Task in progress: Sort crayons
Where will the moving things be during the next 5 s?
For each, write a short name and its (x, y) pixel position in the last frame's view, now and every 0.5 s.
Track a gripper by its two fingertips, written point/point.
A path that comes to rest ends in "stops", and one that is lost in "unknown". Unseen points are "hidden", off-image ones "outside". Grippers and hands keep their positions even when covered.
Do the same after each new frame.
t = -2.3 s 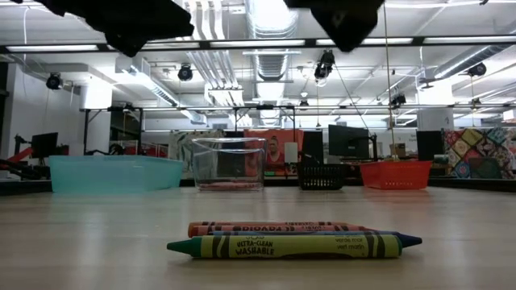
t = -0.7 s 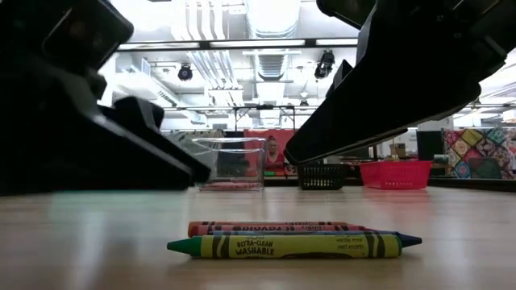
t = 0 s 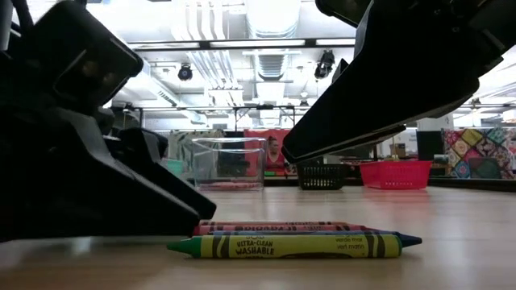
orange crayon: (278, 229) (282, 227) (290, 230) (284, 225) (281, 206) (299, 137) (315, 100) (347, 117) (380, 134) (386, 141) (380, 150)
red crayon: (290, 234) (293, 234) (298, 253) (307, 261) (312, 267) (312, 268) (308, 262) (294, 248) (281, 233) (271, 223) (263, 215)
blue crayon: (314, 241) (314, 241) (342, 271) hidden hidden hidden (350, 281) (344, 277) (338, 272) stops
green crayon with yellow-green wrapper: (285, 246) (285, 246) (318, 284) hidden hidden hidden hidden hidden hidden hidden hidden
robot's left gripper: (212, 208)/(198, 218) (212, 215)/(202, 224) (215, 212)/(209, 217) (215, 211)/(209, 216) (212, 197)/(206, 200) (170, 89)/(164, 83) (169, 16)/(167, 10) (174, 33)/(173, 30) stops
robot's right gripper: (293, 146)/(290, 151) (292, 154)/(290, 159) (275, 237)/(277, 233) (278, 241)/(279, 240) (278, 209)/(278, 209) (294, 138)/(294, 138) (311, 101)/(311, 101) (359, 121)/(359, 121) (386, 134)/(386, 134) (384, 143)/(384, 143) (380, 150)/(381, 150)

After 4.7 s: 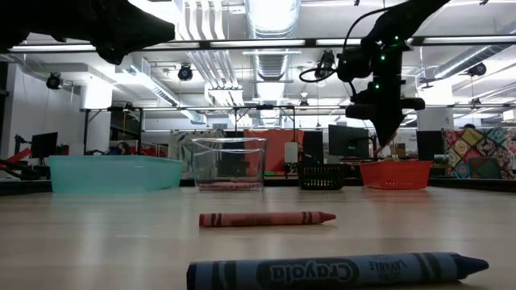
orange crayon: (385, 143) (377, 155) hidden hidden hidden hidden hidden hidden hidden hidden hidden
red crayon: (267, 219) (261, 213) (257, 208) (255, 205) (254, 203) stops
blue crayon: (337, 271) (337, 271) (337, 271) (337, 271) (337, 271) (337, 271) (337, 271) (337, 271) (337, 271) (293, 256) (239, 225)
green crayon with yellow-green wrapper: hidden hidden hidden hidden hidden hidden hidden hidden hidden (324, 275) (203, 272)
robot's left gripper: (173, 34)/(173, 29) (173, 36)/(173, 32) (173, 42)/(173, 37) stops
robot's right gripper: (383, 144)/(384, 144) (375, 153)/(377, 153) (360, 135)/(363, 135) (350, 95)/(351, 97) (376, 19)/(370, 29) outside outside outside outside (401, 278)/(400, 277) (387, 88)/(386, 89)

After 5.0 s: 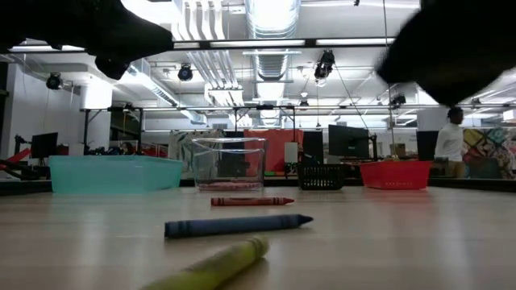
blue crayon: (239, 225) (217, 212) (207, 205) (200, 204) (189, 202) (182, 193) (175, 183) (163, 172) (148, 160) (133, 148) hidden
green crayon with yellow-green wrapper: (203, 272) (97, 266) (63, 255) (44, 247) (34, 244) stops
robot's left gripper: (172, 45)/(171, 39) (156, 74)/(153, 64) (165, 150)/(160, 148) (177, 197)/(172, 206) (180, 204)/(172, 215) (178, 215)/(168, 224) (173, 215)/(173, 215) (151, 142)/(151, 142) (111, 86)/(111, 86) (106, 109)/(106, 109) (125, 146)/(125, 146)
robot's right gripper: (387, 88)/(386, 89) (354, 7)/(354, 8) (344, 28)/(344, 28) (342, 28)/(341, 29) (331, 35)/(331, 36) (330, 35)/(330, 36) (330, 35)/(330, 35) (331, 36)/(331, 36) (321, 47)/(321, 48) (332, 66)/(332, 66) (340, 59)/(340, 59)

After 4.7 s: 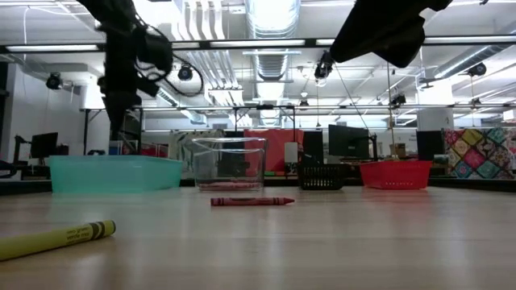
red crayon: (252, 201) (252, 201) (252, 201) (252, 201) (252, 201) (252, 201) (252, 201) (252, 201) (252, 201) (252, 201) (241, 155)
robot's left gripper: (113, 127)/(113, 127) (129, 155)/(129, 155) (132, 161)/(133, 164) (143, 134)/(145, 136) (147, 89)/(149, 86) (155, 55)/(155, 48) (158, 45)/(158, 38) (159, 50)/(159, 43) (160, 54)/(160, 47) (161, 54)/(161, 47) (158, 44)/(158, 38)
robot's right gripper: (337, 57)/(337, 58) (340, 59)/(340, 59) (340, 58)/(340, 59) (324, 67)/(324, 68) (299, 92)/(299, 92) (284, 111)/(284, 111) (254, 125)/(254, 125) (244, 150)/(244, 150) (251, 205)/(250, 202) (251, 204)/(251, 204) (233, 140)/(233, 140)

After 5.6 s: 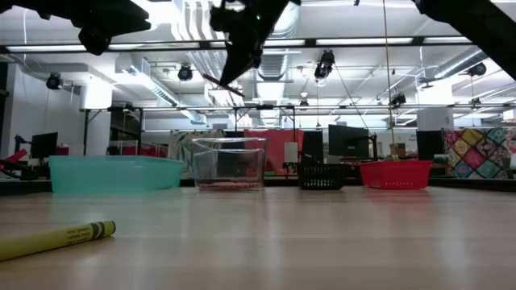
red crayon: (223, 85) (233, 112) (234, 143) (232, 160) (230, 177) (229, 184) stops
robot's left gripper: (149, 25)/(149, 18) (145, 17)/(144, 10) (145, 20)/(145, 14) (145, 20)/(145, 14) (145, 20)/(145, 14) (146, 21)/(145, 15) (153, 47)/(153, 40) (137, 79)/(139, 70) (81, 76)/(69, 72) (72, 98)/(58, 90) (44, 161)/outside
robot's right gripper: (222, 82)/(222, 82) (232, 108)/(232, 108) (230, 143)/(230, 143) (229, 163)/(229, 163) (228, 157)/(228, 157) (229, 149)/(230, 148) (257, 78)/(259, 80) outside outside outside outside

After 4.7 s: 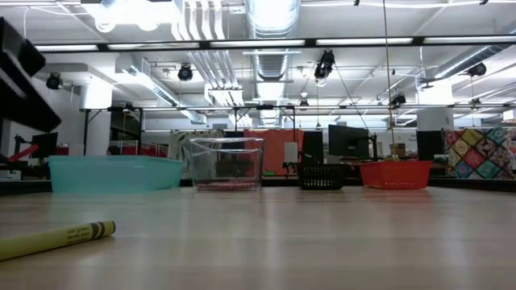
green crayon with yellow-green wrapper: (36, 244) (37, 243) (50, 241) (70, 208) (93, 82) hidden hidden hidden hidden hidden hidden
robot's left gripper: (60, 120)/(35, 108) (59, 188)/(28, 178) (56, 238)/(33, 257) (49, 252)/(48, 253) (101, 43)/(101, 43) outside outside outside outside outside outside

